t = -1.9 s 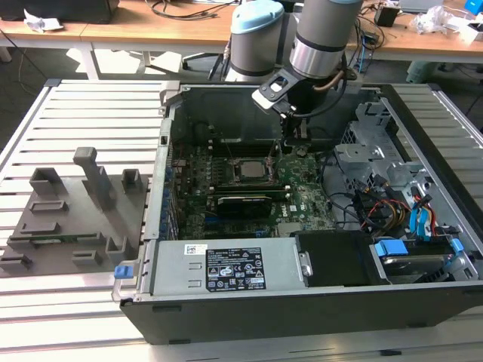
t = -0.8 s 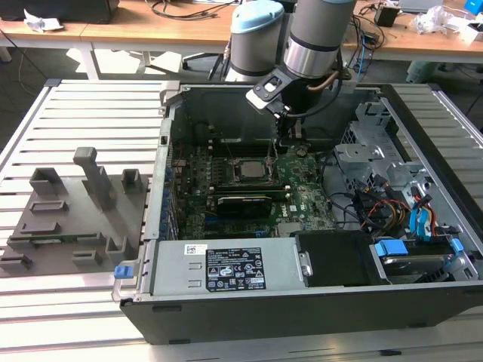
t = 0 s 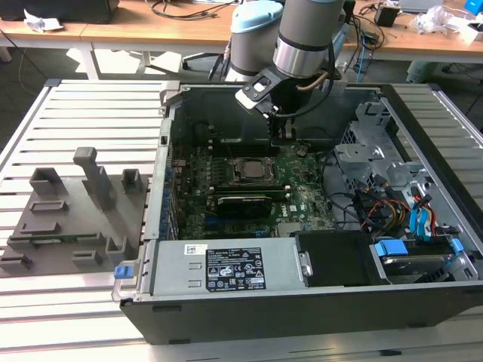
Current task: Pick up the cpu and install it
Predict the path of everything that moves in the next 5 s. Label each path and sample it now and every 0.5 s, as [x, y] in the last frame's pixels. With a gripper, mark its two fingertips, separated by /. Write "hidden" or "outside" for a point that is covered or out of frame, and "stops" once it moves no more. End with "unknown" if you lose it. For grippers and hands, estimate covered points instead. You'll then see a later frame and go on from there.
gripper: [271, 152]/[271, 152] [269, 152]/[269, 152] [268, 152]/[267, 152] [265, 152]/[265, 152] [262, 153]/[262, 152] [259, 153]/[259, 153] [256, 154]/[256, 153] [255, 155]/[255, 155] [252, 158]/[252, 158] [247, 162]/[247, 162] [244, 165]/[244, 165]

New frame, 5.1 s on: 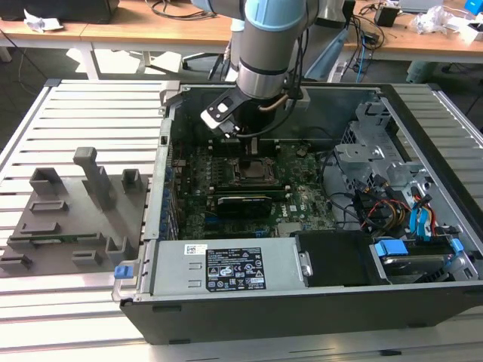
gripper: [243, 166]/[243, 165] [241, 167]/[241, 167] [242, 168]/[242, 167] [248, 166]/[248, 166] [250, 162]/[250, 162] [252, 157]/[252, 157] [253, 151]/[253, 151] [255, 141]/[255, 141] stops

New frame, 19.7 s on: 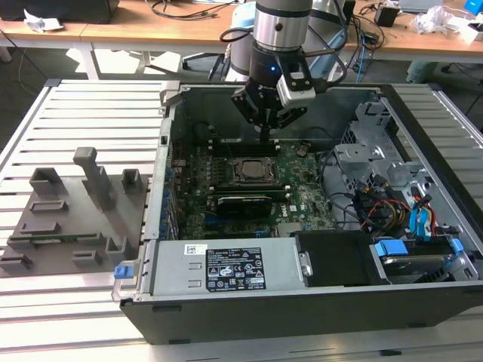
gripper: [264, 143]/[264, 143] [264, 143]/[264, 143] [265, 143]/[264, 143] [264, 138]/[263, 138] [264, 138]/[264, 138] [264, 138]/[264, 138] [264, 138]/[264, 138] [263, 138]/[262, 138] [259, 138]/[258, 138] [255, 138]/[255, 138] [253, 138]/[252, 138]

